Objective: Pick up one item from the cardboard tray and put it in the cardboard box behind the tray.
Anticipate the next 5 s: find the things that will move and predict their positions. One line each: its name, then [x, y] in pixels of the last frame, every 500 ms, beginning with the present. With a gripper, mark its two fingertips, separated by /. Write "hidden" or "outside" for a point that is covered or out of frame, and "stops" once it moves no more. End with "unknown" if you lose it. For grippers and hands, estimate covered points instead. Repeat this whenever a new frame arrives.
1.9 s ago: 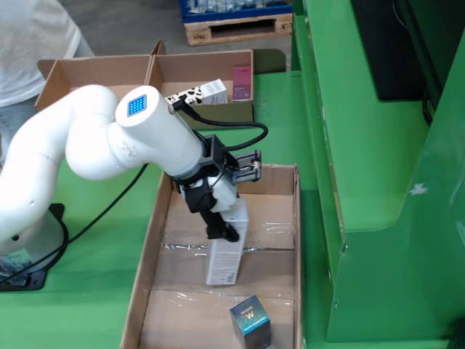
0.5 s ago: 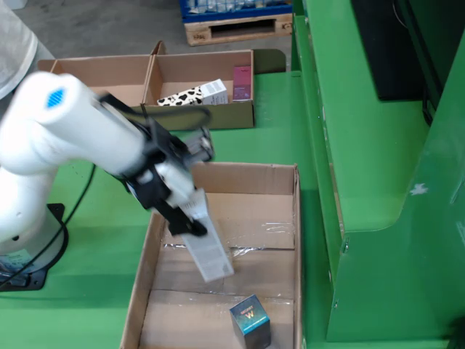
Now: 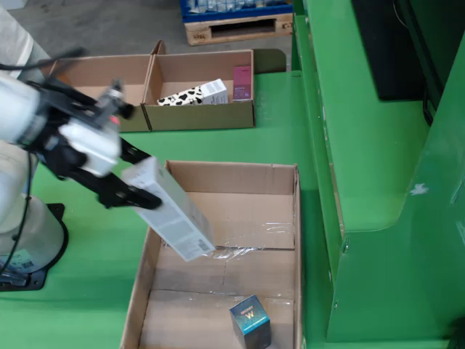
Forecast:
tall white product carton: [169, 209] [126, 190] [103, 211] [78, 223] [71, 227] [71, 227] [72, 223] [74, 214] [79, 211] [96, 183] [107, 138]
robot's right gripper: [155, 166]/[159, 194] [107, 147]/[108, 174] [94, 168]/[96, 196] [78, 184]/[79, 212] [71, 188]/[72, 216] [71, 188]/[72, 216] [71, 187]/[72, 215] [71, 175]/[73, 202] [73, 171]/[73, 197] [81, 154]/[80, 179] [86, 102]/[93, 126]

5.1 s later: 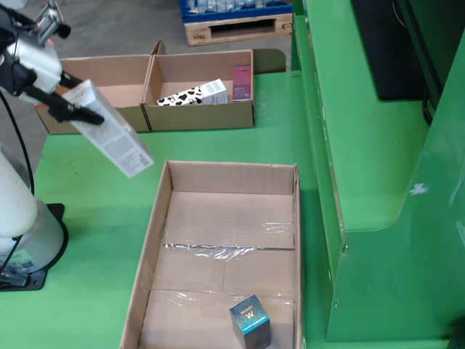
tall white product carton: [109, 129] [110, 99] [102, 94] [90, 87] [71, 75] [47, 62] [26, 46] [39, 33] [35, 28] stops
robot's right gripper: [87, 96]/[96, 119] [84, 68]/[101, 85] [78, 68]/[97, 80] [62, 59]/[84, 68] [42, 51]/[65, 57] [13, 43]/[38, 45] outside/[19, 28] [4, 15]/[29, 15] [2, 9]/[27, 9] stops

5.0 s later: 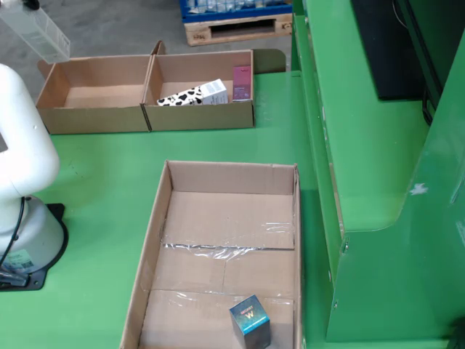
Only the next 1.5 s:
tall white product carton: [35, 28] [36, 50] [36, 47] [33, 40]
robot's right gripper: [2, 10]/[27, 10] [6, 42]/[32, 43] outside/[27, 24] [5, 29]/[32, 30]

